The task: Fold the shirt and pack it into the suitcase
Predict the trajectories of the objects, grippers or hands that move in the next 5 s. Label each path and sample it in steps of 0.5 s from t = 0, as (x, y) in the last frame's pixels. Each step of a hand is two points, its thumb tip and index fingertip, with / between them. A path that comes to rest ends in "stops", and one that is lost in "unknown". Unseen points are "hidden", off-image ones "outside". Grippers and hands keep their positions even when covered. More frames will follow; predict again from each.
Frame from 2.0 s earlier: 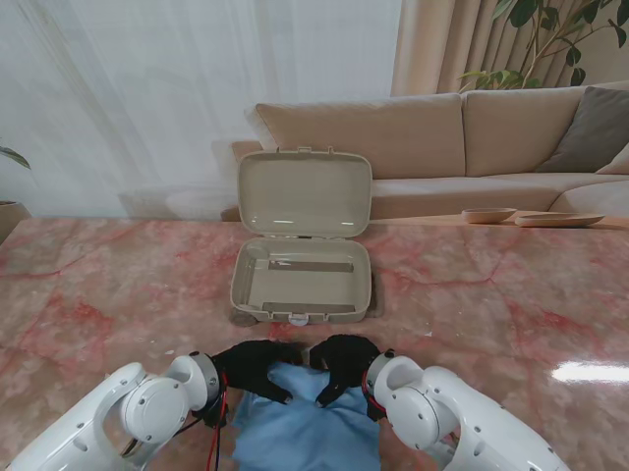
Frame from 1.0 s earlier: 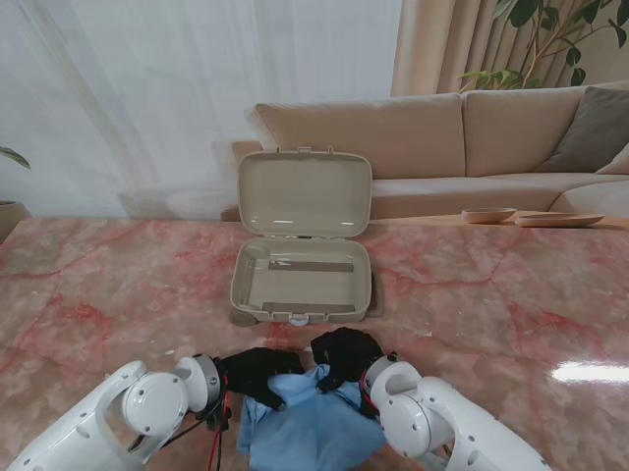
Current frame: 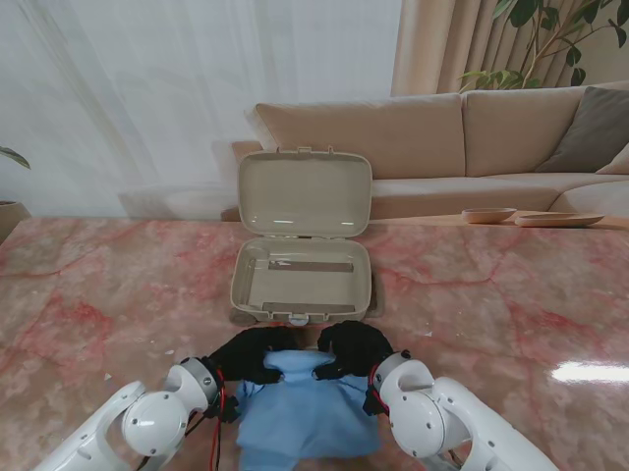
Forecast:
light blue shirt: (307, 409) (300, 407) (304, 401) (306, 369) (304, 332) (299, 292) (292, 279) (292, 280) (295, 279) stops
left hand: (281, 377)/(297, 351) (279, 370)/(290, 346) (280, 366)/(291, 340) (278, 339)/(288, 310) (276, 303)/(282, 274) (271, 265)/(275, 236) (267, 249)/(268, 223) (270, 251)/(270, 226) (277, 252)/(275, 228) (283, 247)/(281, 228) (285, 244)/(287, 230)
right hand: (314, 375)/(320, 349) (314, 392)/(317, 351) (321, 383)/(316, 342) (323, 350)/(317, 313) (322, 308)/(317, 276) (317, 271)/(313, 239) (308, 260)/(305, 226) (307, 261)/(303, 228) (312, 262)/(307, 230) (314, 258)/(310, 228) (314, 257)/(313, 229)

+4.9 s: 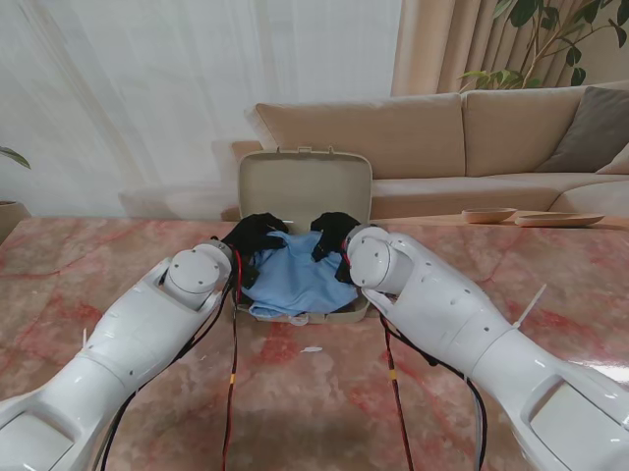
left hand: (285, 244)/(287, 231) (288, 242)/(290, 227) (284, 239)/(283, 223) (286, 250)/(286, 232) (291, 267)/(293, 249) (297, 284)/(301, 267) (300, 283)/(305, 268) (301, 282)/(305, 268) (293, 292)/(297, 279) (288, 303)/(293, 289) (292, 313)/(295, 299)
right hand: (314, 258)/(313, 229) (313, 250)/(316, 229) (316, 243)/(322, 226) (315, 253)/(322, 236) (312, 269)/(319, 254) (306, 289)/(312, 276) (305, 296)/(310, 285) (307, 295)/(314, 284) (311, 293)/(319, 282) (313, 294)/(321, 283) (308, 301)/(316, 291)

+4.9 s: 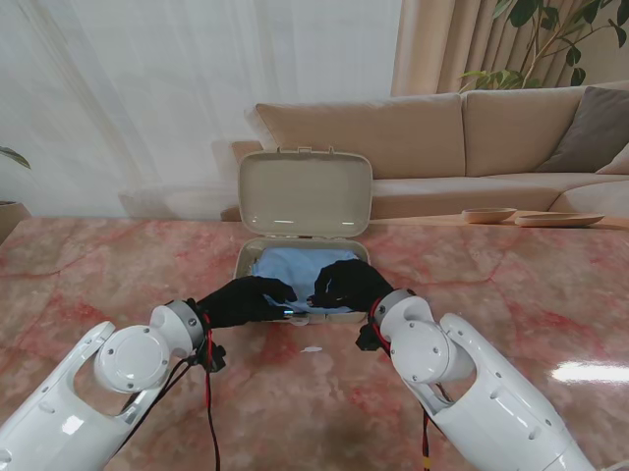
left hand: (292, 313)/(295, 299) (291, 312)/(294, 297) (293, 304)/(296, 290) (293, 303)/(297, 289) (293, 302)/(298, 290) (294, 306)/(299, 295) (292, 302)/(296, 291) (276, 284)/(279, 273) (239, 281)/(238, 274) (225, 281)/(222, 275) (229, 284)/(225, 280)
right hand: (309, 301)/(316, 290) (307, 302)/(316, 291) (307, 301)/(316, 291) (307, 301)/(316, 291) (307, 302)/(315, 292) (305, 306)/(313, 296) (305, 304)/(314, 293) (315, 285)/(324, 275) (341, 272)/(356, 263) (356, 272)/(374, 264) (357, 277)/(377, 269)

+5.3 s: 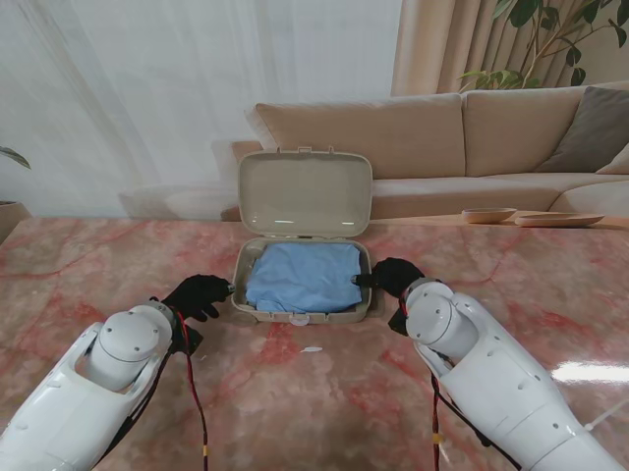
light blue shirt: (304, 278) (304, 279) (304, 286) (302, 297) (299, 307) stops
small beige suitcase: (303, 237) (303, 239) (305, 245) (304, 255) (301, 264) (301, 266) stops
left hand: (233, 287)/(229, 285) (236, 292)/(231, 288) (237, 301)/(231, 296) (237, 315)/(229, 307) (234, 328)/(225, 317) (231, 330)/(223, 319) (222, 332)/(219, 321) (209, 331)/(208, 322) (197, 325)/(195, 315) (197, 319)/(195, 309) (198, 314)/(197, 304)
right hand: (353, 280)/(374, 271) (351, 285)/(374, 275) (351, 296)/(374, 285) (351, 313)/(373, 300) (349, 334)/(371, 319) (352, 337)/(373, 323) (359, 335)/(375, 322) (366, 308)/(382, 298) (375, 251)/(393, 238) (371, 225)/(390, 209) (362, 219)/(381, 203)

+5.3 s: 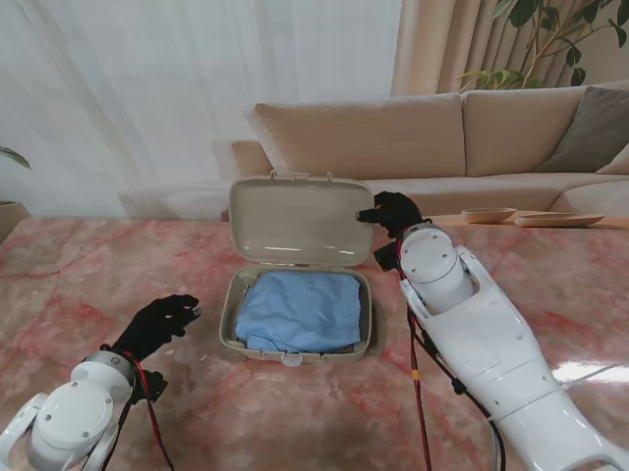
small beige suitcase: (299, 269) (297, 272) (297, 277) (297, 284) (296, 289) (296, 294) (296, 299) (296, 304) (295, 308) stops
right hand: (357, 216)/(375, 199) (357, 221)/(374, 201) (358, 229)/(372, 205) (358, 243)/(369, 216) (359, 255)/(368, 227) (361, 265)/(373, 241) (365, 274)/(374, 252) (367, 293)/(376, 271) (369, 308)/(379, 287) (372, 323)/(381, 303) (372, 315)/(381, 295)

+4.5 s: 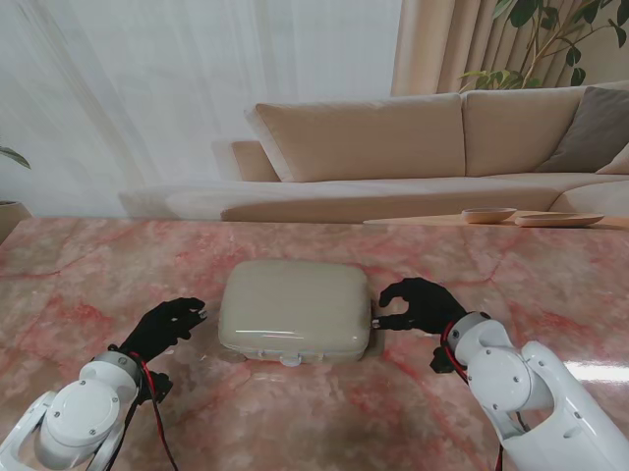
left hand: (204, 314)/(203, 304) (206, 313)/(205, 303) (209, 309)/(212, 297) (219, 305)/(225, 289) (229, 304)/(238, 285) (237, 320)/(250, 306) (245, 346)/(264, 340) (254, 375)/(273, 370) (270, 395)/(283, 375) (272, 391)/(281, 373) (274, 388)/(287, 364)
right hand: (372, 323)/(381, 303) (372, 315)/(381, 294) (338, 299)/(344, 277) (313, 300)/(317, 278) (301, 308)/(302, 286) (300, 315)/(300, 292) (303, 323)/(302, 297) (313, 321)/(306, 299) stops

